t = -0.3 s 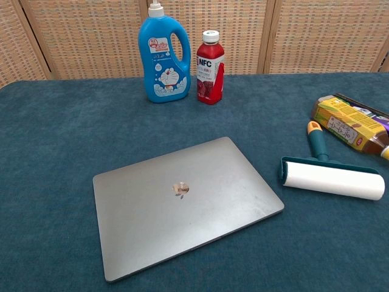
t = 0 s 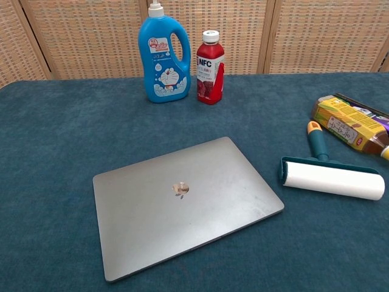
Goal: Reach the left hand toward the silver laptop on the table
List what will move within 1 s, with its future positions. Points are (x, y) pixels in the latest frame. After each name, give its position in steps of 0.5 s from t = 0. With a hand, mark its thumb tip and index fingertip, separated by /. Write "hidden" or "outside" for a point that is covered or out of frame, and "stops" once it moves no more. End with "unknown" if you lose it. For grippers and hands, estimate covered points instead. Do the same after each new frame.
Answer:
five-fingered robot hand: outside (0, 97)/(35, 74) (108, 172)/(150, 160)

